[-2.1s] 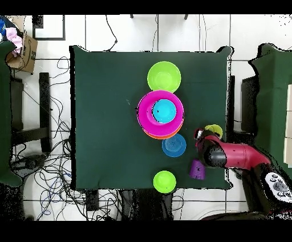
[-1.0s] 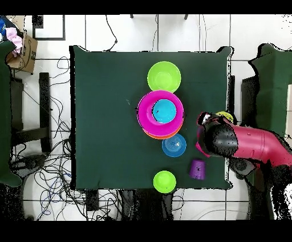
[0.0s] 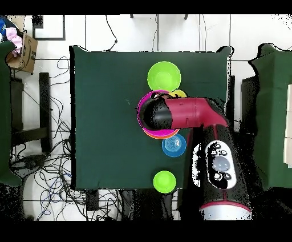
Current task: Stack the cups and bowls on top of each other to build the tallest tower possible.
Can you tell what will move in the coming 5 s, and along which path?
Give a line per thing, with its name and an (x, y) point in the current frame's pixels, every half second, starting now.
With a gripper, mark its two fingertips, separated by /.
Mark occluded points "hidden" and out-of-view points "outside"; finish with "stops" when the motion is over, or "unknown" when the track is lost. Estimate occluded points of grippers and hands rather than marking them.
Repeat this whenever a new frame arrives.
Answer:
yellow cup: (177, 100) (167, 103) (170, 111) (168, 113) (166, 114) (165, 114) (164, 115) (164, 116) (164, 115) (166, 114) (167, 113)
gripper: (167, 95)/(167, 95) (163, 100)/(163, 100) (170, 106)/(170, 106) (169, 110)/(169, 110) (166, 110)/(166, 110) (165, 110)/(165, 110) (164, 111)/(164, 111) (161, 112)/(161, 112) (161, 111)/(161, 111) (164, 108)/(164, 108) (165, 107)/(165, 107)

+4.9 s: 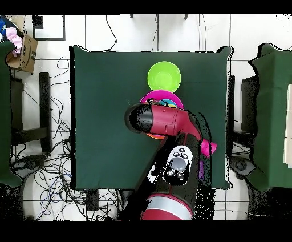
gripper: (165, 107)/(165, 107) (164, 108)/(164, 108) (163, 107)/(163, 107) (160, 106)/(165, 110) (158, 105)/(165, 110) (158, 102)/(166, 107) (159, 98)/(167, 104) (163, 103)/(171, 110) (184, 93)/(192, 101) (205, 70)/(214, 78) (206, 56)/(215, 62)

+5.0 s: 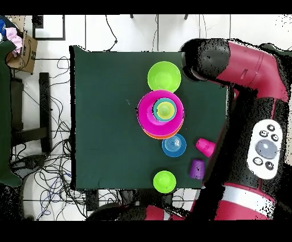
gripper: (206, 56)/(215, 62) (193, 56)/(201, 62) (183, 59)/(191, 65) (179, 58)/(187, 63) (177, 52)/(186, 57) (179, 48)/(187, 54) (180, 54)/(188, 60) (177, 65)/(184, 70) (171, 71)/(179, 75) (168, 70)/(176, 74) (169, 70)/(176, 74)

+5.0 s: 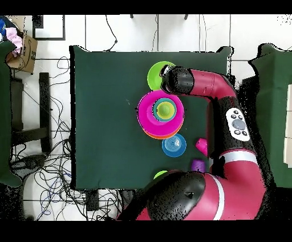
gripper: (169, 69)/(177, 73) (174, 61)/(182, 65) (176, 58)/(184, 62) (175, 58)/(184, 62) (175, 58)/(184, 63) (175, 63)/(183, 67) (177, 69)/(185, 73) (179, 74)/(187, 77) (181, 76)/(189, 80) (181, 78)/(188, 82) (177, 81)/(185, 85)

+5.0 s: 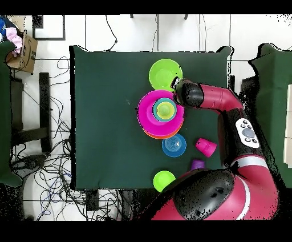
large green bowl: (166, 75) (166, 74) (166, 74) (165, 74) (164, 73) (163, 73) (167, 73) (176, 69) (178, 65) (166, 80) (159, 96)
gripper: (178, 80)/(185, 84) (175, 83)/(183, 87) (175, 82)/(183, 86) (174, 80)/(181, 84) (177, 80)/(177, 80) (176, 78)/(176, 78) (183, 76)/(183, 76) (196, 74)/(196, 74) (200, 71)/(200, 71) (190, 87)/(190, 87) (181, 104)/(181, 104)

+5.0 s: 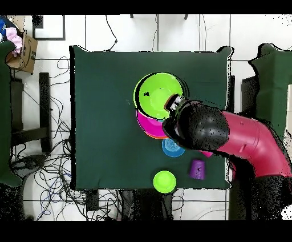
large green bowl: (159, 96) (159, 97) (158, 99) (159, 96) (159, 96) (159, 96) (160, 97) (163, 98) (165, 101) (162, 102) (161, 103)

